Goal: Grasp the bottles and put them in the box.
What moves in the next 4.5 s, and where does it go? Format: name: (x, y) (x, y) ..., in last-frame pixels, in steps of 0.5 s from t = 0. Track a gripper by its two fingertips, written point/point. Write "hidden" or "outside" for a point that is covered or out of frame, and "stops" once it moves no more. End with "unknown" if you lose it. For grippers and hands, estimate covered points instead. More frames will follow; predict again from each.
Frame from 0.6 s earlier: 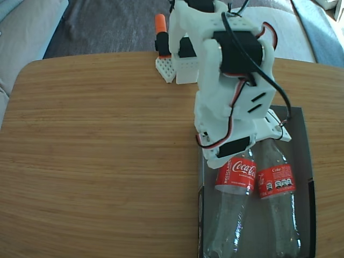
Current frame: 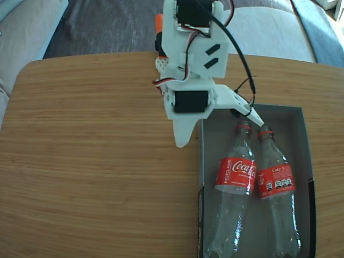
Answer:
gripper: (181, 144)/(181, 144) (163, 131)/(163, 131) (154, 120)/(154, 121) (149, 116)/(149, 116) (150, 116)/(150, 116) (157, 119)/(157, 119) (157, 119)/(157, 119) (158, 116)/(158, 116) stops

